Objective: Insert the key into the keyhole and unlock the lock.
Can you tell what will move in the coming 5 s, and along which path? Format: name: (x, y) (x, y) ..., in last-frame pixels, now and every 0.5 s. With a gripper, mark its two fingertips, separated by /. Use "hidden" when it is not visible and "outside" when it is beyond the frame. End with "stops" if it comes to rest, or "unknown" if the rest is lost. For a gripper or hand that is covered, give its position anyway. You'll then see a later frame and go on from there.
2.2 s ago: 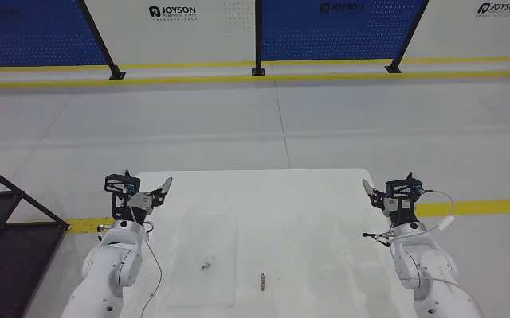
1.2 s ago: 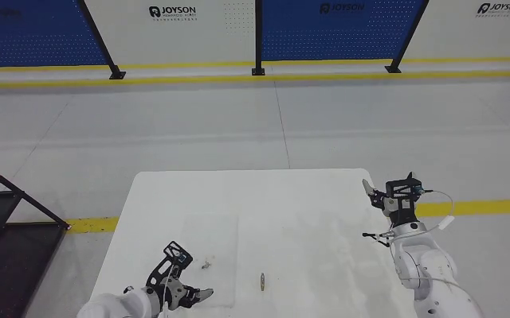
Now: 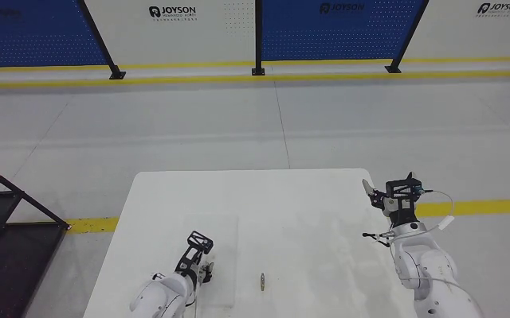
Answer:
small silver key: (206, 265) (207, 260) (205, 253) (198, 249) (189, 251) (189, 255) (189, 255) (189, 255) (189, 254) (190, 252) (191, 246)
brass padlock: (262, 281) (262, 281) (262, 281) (262, 281) (262, 281) (262, 281) (262, 281) (264, 278) (269, 268) (277, 255) (288, 244)
robot's left gripper: (198, 257)/(216, 267) (204, 260)/(210, 263) (206, 259)/(206, 259) (204, 245)/(204, 245) (188, 251)/(188, 251) (188, 251)/(188, 252) (188, 251)/(188, 252) (188, 251)/(188, 252) (188, 251)/(188, 252) (187, 246)/(187, 246) (189, 238)/(189, 238)
robot's right gripper: (360, 182)/(412, 176) (360, 182)/(411, 176) (360, 182)/(412, 176) (360, 182)/(412, 176) (355, 187)/(406, 178) (287, 273)/(323, 242) (252, 304)/(284, 265) (248, 297)/(277, 267) (258, 279)/(259, 278) (273, 250)/(274, 249) (284, 238)/(285, 237)

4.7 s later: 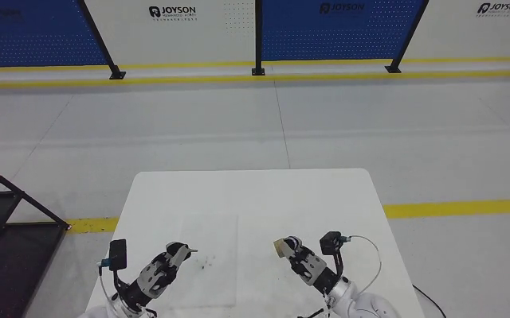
small silver key: (190, 250) (192, 243) (209, 251) (221, 255) (238, 255) (252, 252) (252, 247) (253, 248) (255, 249) stops
brass padlock: (286, 246) (290, 242) (268, 246) (278, 249) (280, 248) (280, 248) (278, 249) stops
robot's left gripper: (187, 246)/(188, 246) (189, 238)/(189, 238) (204, 246)/(204, 246) (215, 249)/(215, 249) (231, 249)/(231, 249) (247, 245)/(247, 245) (246, 241)/(246, 241) (247, 243)/(247, 244) (250, 244)/(249, 244) (252, 246)/(252, 246) (252, 239)/(247, 262)
robot's right gripper: (280, 242)/(281, 242) (284, 238)/(285, 237) (263, 242)/(263, 242) (274, 245)/(274, 244) (276, 243)/(277, 242) (276, 243)/(277, 242) (274, 245)/(274, 244) (274, 239)/(274, 238) (273, 241)/(273, 240) stops

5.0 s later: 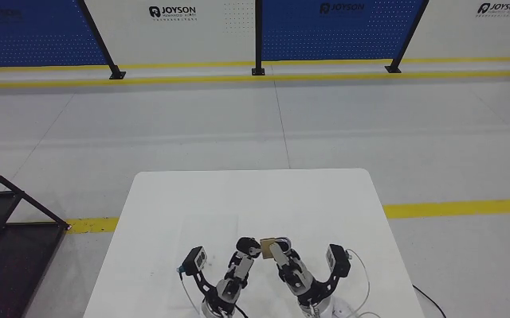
small silver key: (257, 250) (257, 249) (257, 249) (257, 250) (257, 253) (259, 257) (261, 260) (263, 262) (263, 262) (264, 258) (250, 261)
brass padlock: (275, 247) (277, 246) (275, 246) (272, 247) (271, 249) (273, 251) (274, 253) (275, 254) (275, 252) (275, 248) (259, 250)
robot's left gripper: (252, 239)/(247, 262) (248, 239)/(242, 272) (251, 245)/(250, 251) (251, 248)/(251, 248) (254, 251)/(254, 252) (256, 258)/(256, 258) (260, 263)/(261, 264) (262, 266)/(262, 267) (264, 267)/(264, 267) (238, 248)/(266, 284) (180, 238)/(214, 285)
robot's right gripper: (271, 242)/(271, 242) (272, 241)/(272, 240) (271, 241)/(271, 240) (268, 242)/(268, 242) (268, 243)/(268, 243) (270, 245)/(270, 244) (268, 247)/(268, 246) (268, 247)/(268, 246) (268, 247)/(268, 246) (272, 244)/(272, 243) (248, 247)/(248, 246)

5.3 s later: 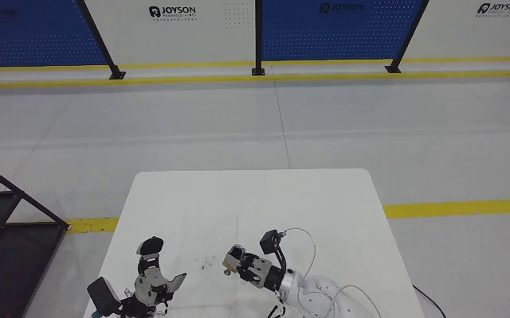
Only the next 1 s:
small silver key: (229, 270) (212, 283) (212, 280)
brass padlock: (233, 258) (214, 269) (215, 269)
robot's right gripper: (225, 256)/(225, 256) (205, 270)/(206, 270) (195, 282)/(216, 261)

